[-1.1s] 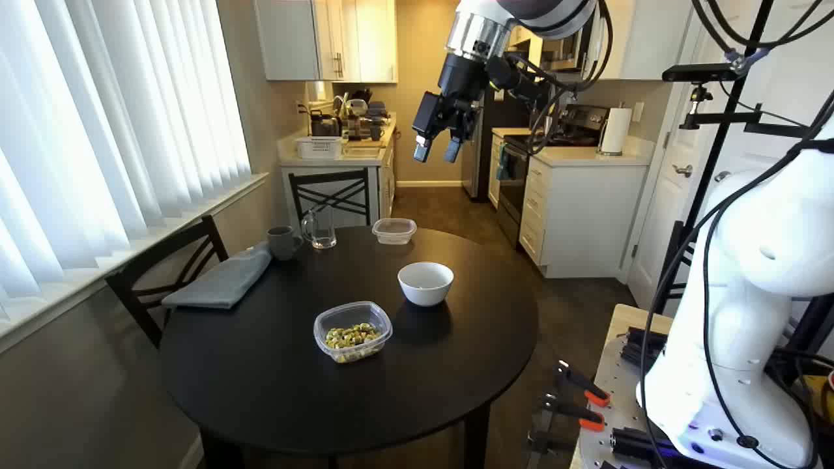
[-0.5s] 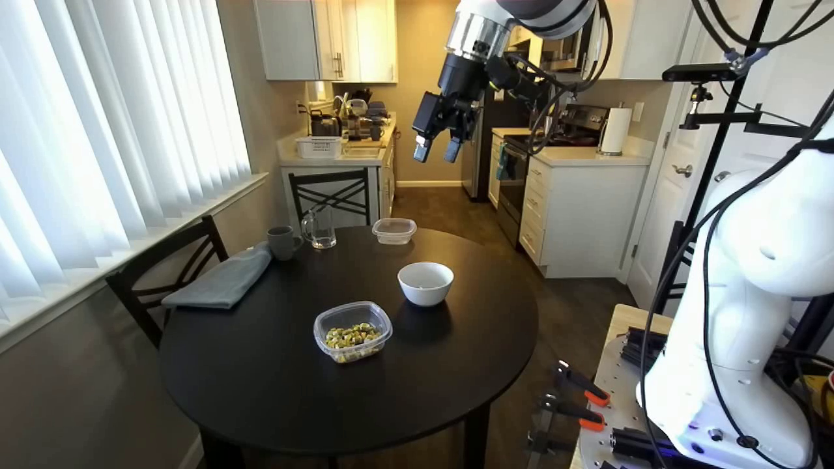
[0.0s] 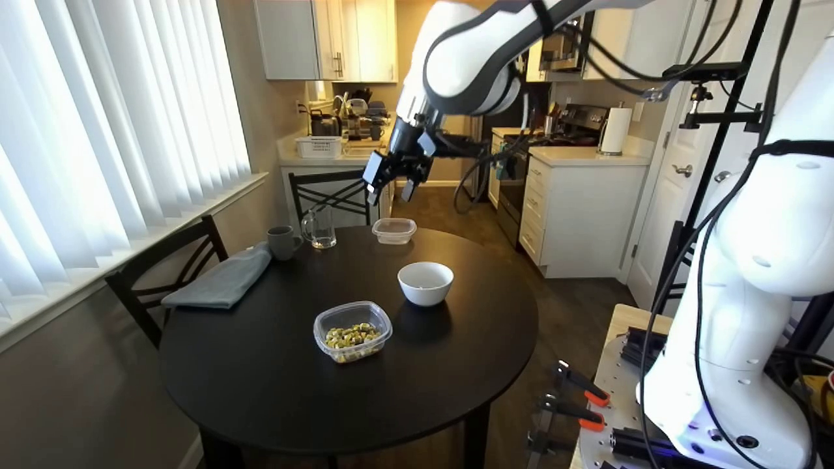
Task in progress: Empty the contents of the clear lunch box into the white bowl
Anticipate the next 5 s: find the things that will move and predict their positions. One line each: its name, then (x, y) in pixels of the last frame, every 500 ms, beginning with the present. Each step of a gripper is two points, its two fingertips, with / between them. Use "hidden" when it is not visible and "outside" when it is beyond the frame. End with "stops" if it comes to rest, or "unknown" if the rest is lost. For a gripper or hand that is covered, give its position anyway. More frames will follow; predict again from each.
clear plastic lunch box: (353, 331) (353, 331) (353, 331) (353, 331) (353, 329) (353, 325) (351, 305) (351, 264) (376, 224) (397, 221) (413, 221)
yellow and brown food pieces: (352, 339) (352, 339) (352, 339) (352, 339) (351, 336) (351, 332) (349, 312) (348, 271) (374, 231) (397, 226) (414, 227)
gripper: (404, 201)/(373, 204) (398, 249)/(368, 258) (392, 270)/(363, 280) (392, 292)/(362, 301) (388, 311)/(365, 318) (384, 315)/(376, 317) (380, 298)/(378, 298) (375, 259)/(374, 259) (404, 206)/(402, 206) (422, 204)/(421, 205) (438, 204)/(437, 205)

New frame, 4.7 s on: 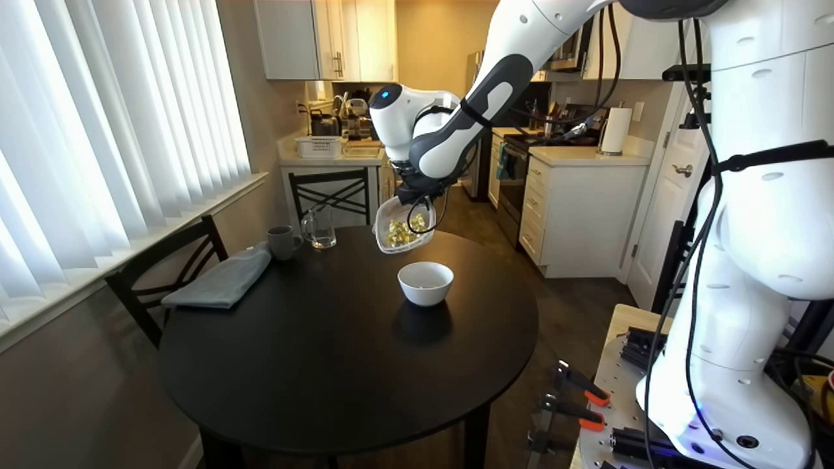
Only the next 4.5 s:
clear plastic lunch box: (405, 224) (420, 219) (439, 216) (448, 222) (456, 228) (463, 233) (451, 217) (450, 209) (451, 203) (451, 199)
yellow and brown food pieces: (405, 229) (422, 225) (439, 221) (447, 229) (454, 237) (461, 243) (448, 229) (438, 247) (429, 270) (425, 283)
gripper: (430, 206)/(429, 207) (445, 200)/(443, 201) (460, 193)/(459, 194) (466, 201)/(465, 202) (471, 200)/(470, 201) (476, 205)/(475, 207) (465, 191)/(464, 192) (450, 170)/(449, 171) (455, 172)/(454, 174) (457, 167)/(456, 168)

